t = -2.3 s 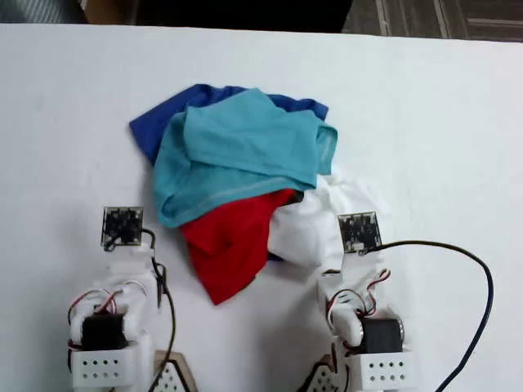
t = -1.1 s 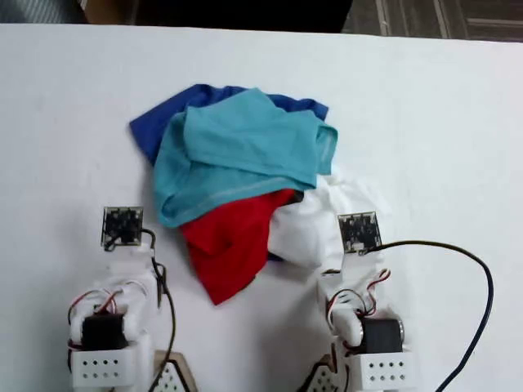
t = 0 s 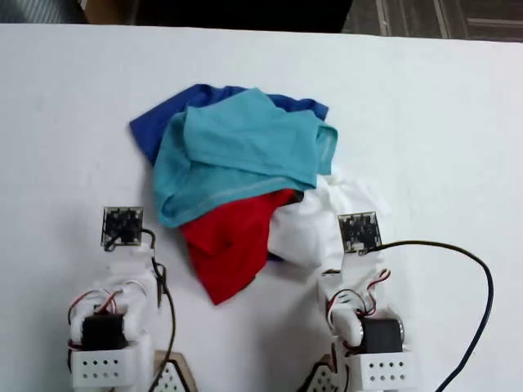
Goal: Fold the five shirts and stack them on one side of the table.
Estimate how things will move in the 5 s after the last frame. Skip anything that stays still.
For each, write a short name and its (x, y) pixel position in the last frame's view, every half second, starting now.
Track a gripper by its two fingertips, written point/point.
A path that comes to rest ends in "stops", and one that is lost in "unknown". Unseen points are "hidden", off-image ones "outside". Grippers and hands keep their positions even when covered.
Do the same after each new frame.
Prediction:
teal shirt: (240, 155) (240, 155) (240, 155) (240, 155) (240, 155) (240, 155) (240, 155) (240, 155) (240, 155) (242, 155) (84, 154)
red shirt: (230, 231) (230, 231) (230, 231) (230, 231) (230, 231) (230, 231) (230, 231) (230, 231) (230, 231) (213, 233) (72, 211)
dark grey shirt: (240, 220) (240, 220) (240, 220) (240, 220) (240, 220) (240, 220) (240, 220) (240, 220) (240, 220) (233, 223) (178, 223)
left gripper: (131, 276)/(139, 276) (131, 276)/(139, 276) (140, 276)/(148, 277) (151, 277)/(160, 279) (144, 270)/(153, 272) (80, 243)/(86, 236) (13, 202)/(16, 186) (77, 169)/(98, 167) (170, 175)/(215, 198) (195, 196)/(215, 207) outside
right gripper: (350, 274)/(358, 273) (350, 274)/(358, 273) (350, 274)/(358, 273) (350, 274)/(358, 273) (347, 261)/(357, 260) (376, 232)/(392, 229) (438, 202)/(464, 201) (419, 170)/(445, 171) (393, 192)/(408, 192) (393, 211)/(403, 209) (393, 215)/(404, 213)

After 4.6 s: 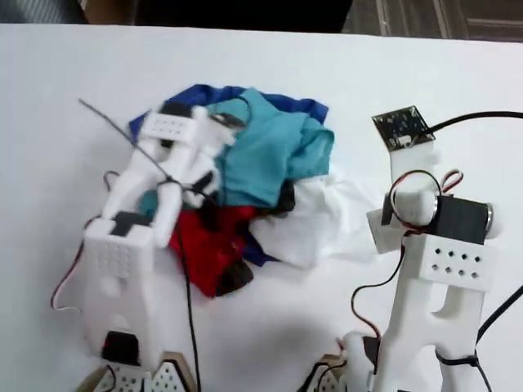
teal shirt: (242, 155) (45, 154) hidden hidden hidden hidden hidden hidden hidden hidden hidden
red shirt: (209, 234) (38, 205) (18, 220) (22, 225) (22, 227) (21, 234) stops
dark grey shirt: (231, 224) (165, 222) (152, 222) (152, 222) (133, 214) (51, 182) (29, 194) stops
blue printed shirt: (228, 158) (228, 158) (228, 158) (228, 158) (227, 159) (222, 164) (222, 165) (222, 165) (222, 165) (118, 169) (14, 173)
white printed shirt: (304, 209) (300, 206) (299, 206) (299, 206) (299, 206) (299, 206) (299, 206) (299, 206) (299, 206) (291, 205) (283, 204)
left gripper: (196, 200)/(208, 206) outside (0, 192)/(16, 167) (124, 195)/(160, 200) (151, 198)/(162, 203) outside outside (57, 159)/(117, 137) (176, 189)/(219, 201) outside outside

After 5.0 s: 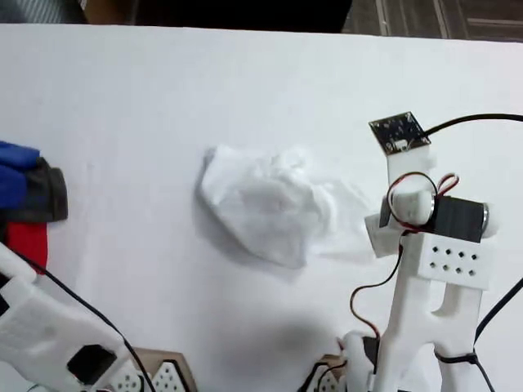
blue printed shirt: (14, 173) (20, 200) (20, 213) stops
white printed shirt: (283, 204) (283, 204) (283, 204) (283, 204) (283, 204) (283, 204) (291, 204) (313, 203) (284, 204) (259, 216) (268, 230)
left gripper: outside outside (57, 143)/(127, 119) (174, 184)/(227, 201) (174, 195)/(226, 213) (152, 192)/(208, 199) (139, 189)/(187, 190) (139, 189)/(160, 190) (139, 189)/(150, 189) (171, 206)/(185, 214) (208, 230)/(225, 265)
right gripper: (393, 216)/(404, 214) (360, 219)/(370, 215) (307, 207)/(319, 203) (299, 198)/(319, 191) (326, 179)/(350, 173) (275, 196)/(294, 187) (260, 198)/(275, 189) (301, 178)/(312, 172) (293, 173)/(303, 168) (303, 171)/(319, 165) (358, 167)/(376, 164)

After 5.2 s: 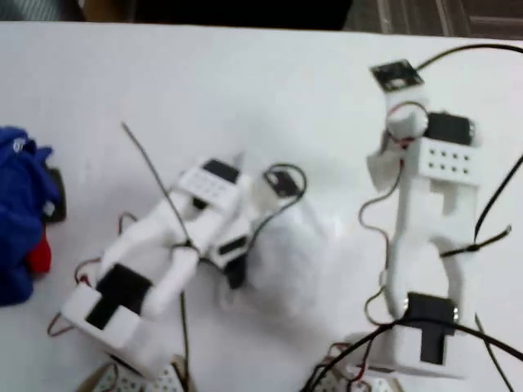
white printed shirt: (274, 235) (274, 235) (274, 233) (243, 206) (238, 200) (240, 196) (247, 178) (247, 169) (244, 188) (252, 212) (257, 208)
left gripper: (217, 238)/(235, 287) (235, 269)/(241, 321) (227, 265)/(232, 274) (147, 197)/(155, 201) (119, 178)/(128, 182) (108, 170)/(117, 174) (111, 157)/(120, 160) (100, 148)/(110, 151) (99, 161)/(109, 164) (130, 175)/(151, 180) (125, 166)/(171, 173)
right gripper: (382, 167)/(400, 165) (388, 170)/(405, 167) (388, 170)/(405, 167) (303, 178)/(324, 171) (293, 192)/(312, 185) (306, 197)/(321, 191) (331, 160)/(343, 155) (354, 146)/(363, 142) (354, 171)/(363, 166) (346, 189)/(358, 186) (351, 196)/(368, 192)

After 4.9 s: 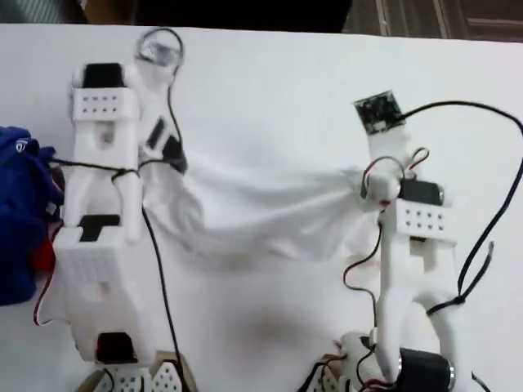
white printed shirt: (257, 208) (256, 208) (255, 208) (265, 206) (290, 200) (290, 203) (290, 203) (290, 203) (290, 203) (297, 196) (307, 182)
left gripper: (139, 162)/(185, 172) (70, 182)/(117, 178) (26, 196)/(74, 182) (23, 198)/(69, 183) (23, 198)/(69, 183) (23, 198)/(69, 183) (23, 198)/(69, 183) (31, 211)/(79, 199) (33, 214)/(81, 202) (52, 204)/(101, 198) (101, 180)/(150, 188)
right gripper: (363, 189)/(379, 186) (304, 224)/(324, 214) (260, 240)/(279, 228) (272, 212)/(286, 204) (337, 162)/(347, 158) (204, 200)/(224, 186) (172, 214)/(193, 198) (168, 206)/(186, 191) (177, 196)/(187, 188) (228, 153)/(236, 148) (327, 102)/(337, 98)

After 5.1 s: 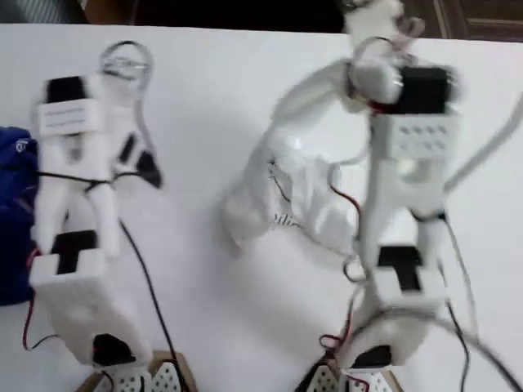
white printed shirt: (309, 180) (318, 193) (320, 196) (320, 196) (320, 196) (320, 196) (320, 196) (320, 183) (319, 167) (273, 177) (270, 184)
left gripper: (110, 176)/(160, 186) (204, 208)/(232, 246) (225, 226)/(249, 267) (227, 224)/(252, 266) (228, 218)/(255, 261) (233, 235)/(256, 270) (232, 236)/(242, 248) (202, 195)/(210, 202) (163, 143)/(172, 149) (114, 134)/(124, 139) (113, 131)/(123, 136)
right gripper: (347, 91)/(357, 88) (400, 132)/(410, 130) (410, 142)/(419, 141) (408, 143)/(417, 141) (406, 142)/(415, 141) (400, 142)/(409, 140) (400, 142)/(409, 140) (411, 128)/(420, 126) (423, 110)/(433, 107) (424, 127)/(434, 123) (413, 127)/(423, 123)

